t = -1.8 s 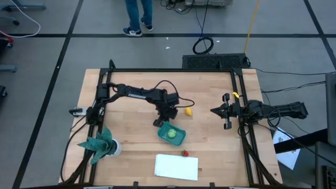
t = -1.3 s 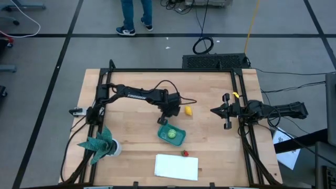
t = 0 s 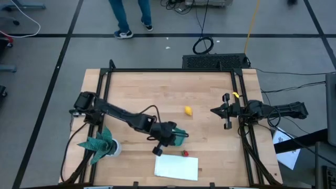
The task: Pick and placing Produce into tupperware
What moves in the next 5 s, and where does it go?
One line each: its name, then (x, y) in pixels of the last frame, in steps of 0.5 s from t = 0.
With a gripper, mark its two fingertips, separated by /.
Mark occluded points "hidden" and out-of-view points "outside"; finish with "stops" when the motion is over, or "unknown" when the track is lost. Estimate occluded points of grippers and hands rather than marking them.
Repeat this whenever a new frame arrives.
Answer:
teal tupperware container: (172, 134) (172, 134) (172, 134) (172, 132) (172, 129) (172, 127) stops
small green cabbage: hidden (172, 133) (172, 133) (172, 132) hidden hidden hidden hidden hidden (171, 127) (171, 127)
robot's left gripper: (175, 145)/(175, 145) (175, 148)/(175, 148) (175, 151)/(175, 151) (176, 145)/(176, 145) (179, 141)/(179, 141) (179, 140)/(179, 140) (180, 141)/(180, 141) (171, 142)/(171, 142) (154, 120)/(154, 120) (144, 106)/(144, 106) (140, 103)/(140, 103)

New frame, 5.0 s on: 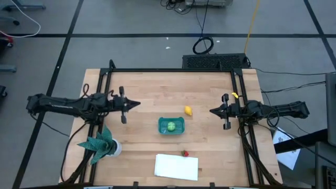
robot's right gripper: (210, 111)/(210, 111) (210, 111)/(210, 111) (210, 111)/(210, 111) (210, 111)/(210, 111) (210, 111)/(210, 111) (210, 110)/(210, 110) (208, 103)/(208, 103) (202, 91)/(202, 91) (193, 88)/(193, 88) (186, 88)/(186, 88) (184, 89)/(184, 89)

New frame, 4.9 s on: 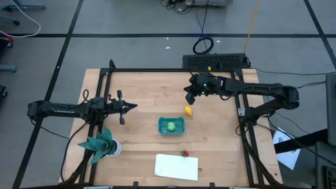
robot's right gripper: (184, 89)/(184, 89) (185, 90)/(185, 90) (191, 91)/(191, 91) (191, 99)/(191, 99) (190, 101)/(191, 100) (187, 106)/(191, 101) (189, 107)/(195, 101) (187, 110)/(193, 105) (186, 112)/(192, 107) (186, 113)/(192, 108) (187, 113)/(190, 110)

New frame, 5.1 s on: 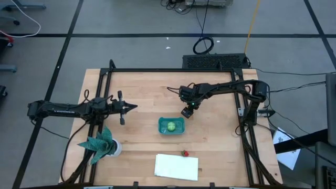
yellow lemon: hidden hidden (186, 106) (186, 105) (184, 105) (181, 104) (179, 107) (177, 110) (176, 112) stops
robot's right gripper: (187, 114)/(190, 110) (187, 112)/(190, 108) (185, 110)/(188, 106) (185, 109)/(188, 105) (183, 106)/(186, 102) (182, 108)/(184, 103) (181, 110)/(183, 104) (178, 114)/(179, 108) (176, 119)/(177, 114) (176, 121)/(176, 116) (177, 118)/(176, 112)

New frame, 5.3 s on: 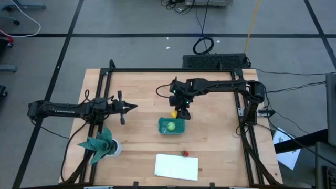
yellow lemon: (175, 114) (175, 121) (175, 121) (175, 123) (175, 123) (176, 124) (177, 125) (176, 125) (175, 124) (176, 123) (178, 121)
robot's right gripper: (176, 118)/(175, 112) (178, 124)/(176, 119) stops

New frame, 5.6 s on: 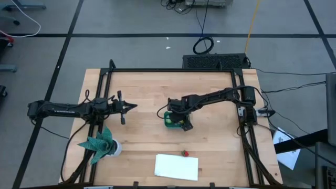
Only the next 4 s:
robot's right gripper: (179, 127)/(175, 118) (180, 125)/(175, 116) (179, 122)/(176, 115) (178, 119)/(178, 119) (180, 120)/(180, 120) (178, 119)/(178, 119) (177, 112)/(177, 112) (177, 110)/(177, 110) (186, 104)/(186, 104)

